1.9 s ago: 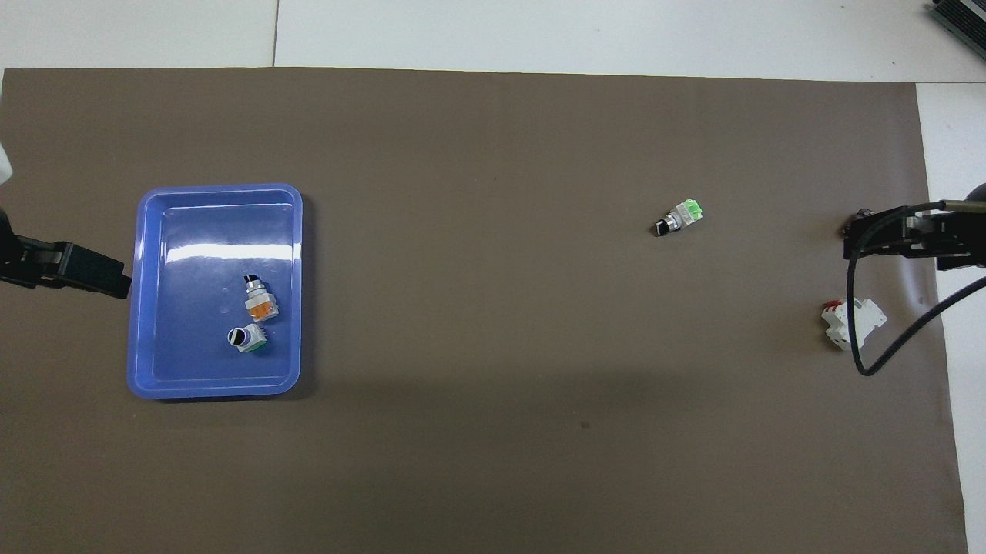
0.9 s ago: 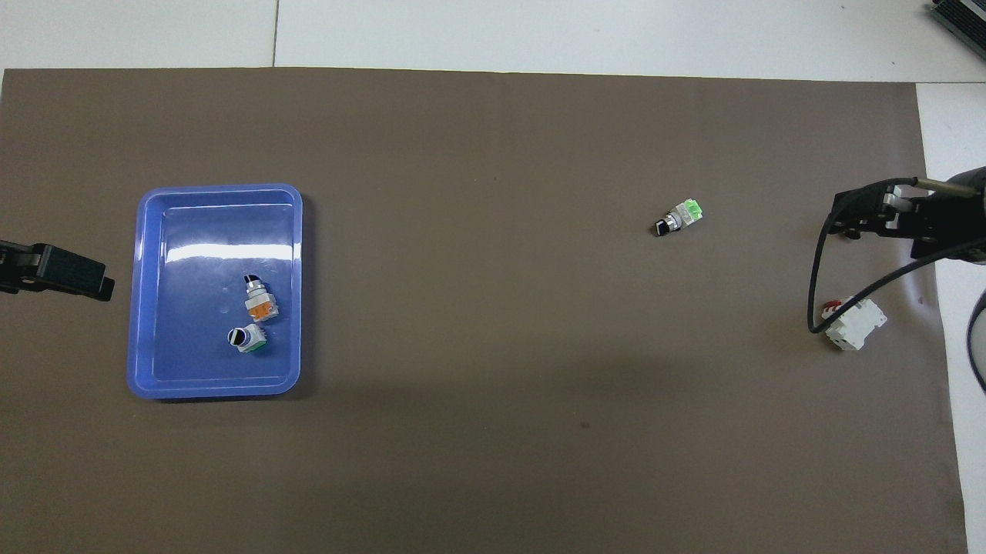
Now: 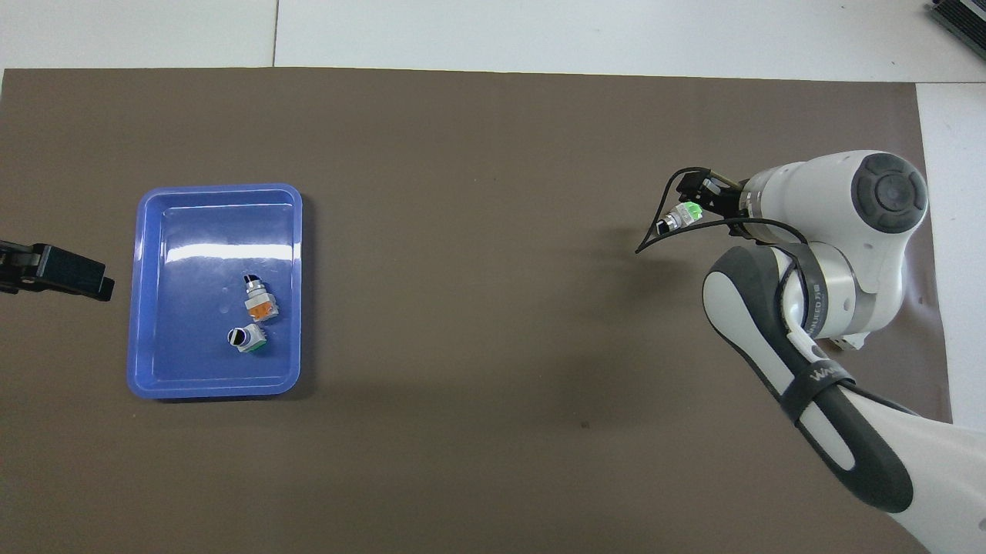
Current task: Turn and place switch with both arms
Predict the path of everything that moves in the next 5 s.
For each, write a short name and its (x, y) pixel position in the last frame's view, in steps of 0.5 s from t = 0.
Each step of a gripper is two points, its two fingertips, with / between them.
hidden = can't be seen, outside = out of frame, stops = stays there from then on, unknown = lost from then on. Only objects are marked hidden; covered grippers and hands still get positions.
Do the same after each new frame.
green and white rotary switch with black knob: (679, 217) (679, 217) (679, 217) (679, 217) (675, 222) (662, 227) (571, 235) (486, 257) (436, 282) (423, 289) (396, 298)
robot's left gripper: (102, 289)/(15, 284) (102, 290)/(15, 284) (102, 290)/(15, 284) (102, 290)/(15, 284) (102, 290)/(15, 284) (102, 290)/(15, 284) (108, 289)/(22, 283) (116, 285)/(33, 280) (193, 273)/(127, 286) (249, 293)/(184, 303) (289, 315)/(220, 316)
robot's right gripper: (726, 227)/(682, 195) (703, 257)/(671, 217) (701, 240)/(673, 202) (701, 226)/(674, 188) (689, 221)/(675, 200) (632, 229)/(619, 208) (530, 257)/(523, 223) (464, 286)/(459, 242) (442, 306)/(436, 261) (408, 314)/(404, 268) (397, 323)/(393, 279)

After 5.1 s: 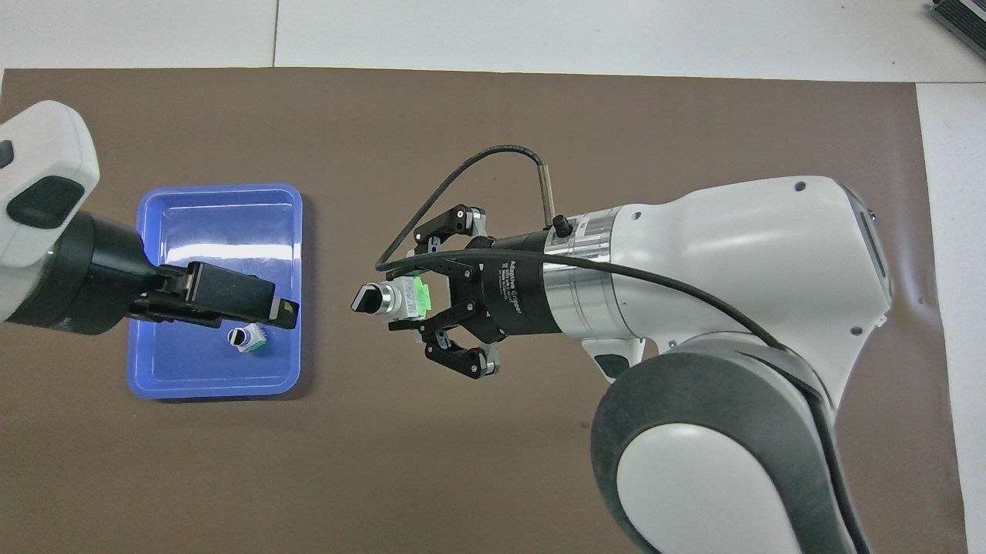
robot's left gripper: (289, 314)/(220, 316) (298, 313)/(232, 312) (340, 297)/(291, 290) (370, 302)/(334, 288) (373, 309)/(354, 300) (371, 298)/(358, 292) (374, 293)/(367, 290) (372, 295)/(364, 294) (373, 298)/(366, 303) stops

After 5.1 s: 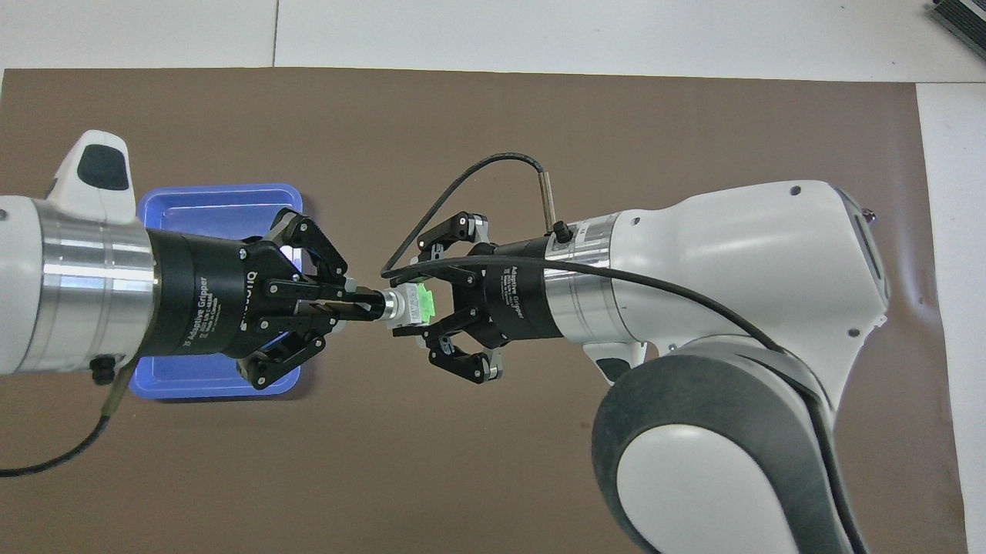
green and white rotary switch with black knob: (401, 305) (396, 299) (394, 288) (365, 278) (330, 258) (299, 229) (278, 219) (252, 252) (243, 289) (231, 315) (216, 334)
robot's left gripper: (369, 294)/(366, 305) (360, 289)/(359, 301) (357, 278)/(357, 290) (320, 265)/(321, 276) (283, 258)/(282, 267) (269, 211)/(269, 219) (244, 207)/(243, 214) (223, 240)/(221, 247) (222, 287)/(218, 292) (201, 293)/(197, 298) (196, 325)/(191, 328)
robot's right gripper: (401, 328)/(397, 284) (397, 324)/(393, 279) (409, 357)/(398, 270) (496, 382)/(467, 288) (715, 322)/(657, 255) (855, 281)/(771, 253) (940, 262)/(854, 244) (942, 262)/(856, 246) (948, 264)/(859, 253) stops

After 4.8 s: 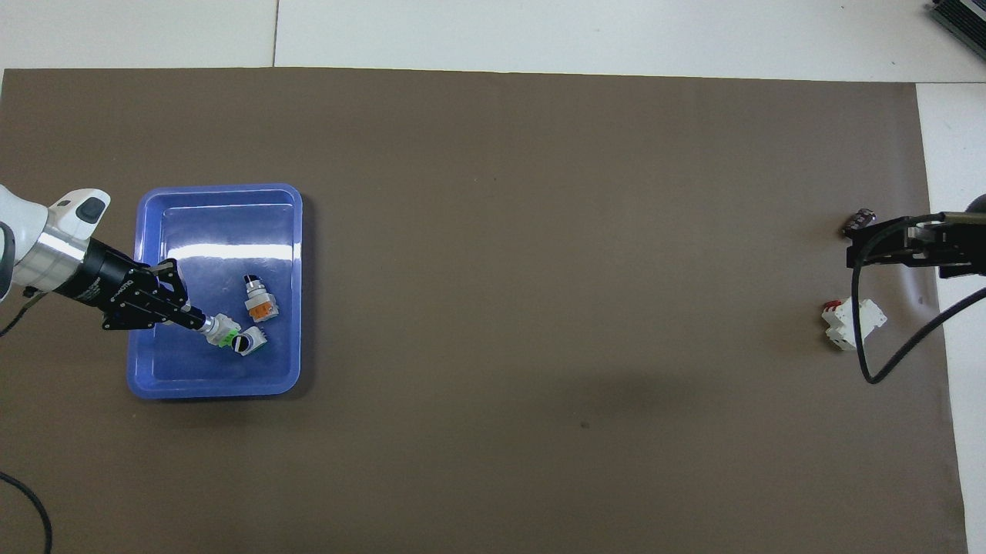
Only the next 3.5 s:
robot's left gripper: (197, 315)/(192, 319) (192, 327)/(186, 330) (196, 308)/(162, 322) (174, 251)/(116, 254) (155, 233)/(90, 221) (92, 252)/(4, 229) (61, 271)/outside (58, 276)/outside

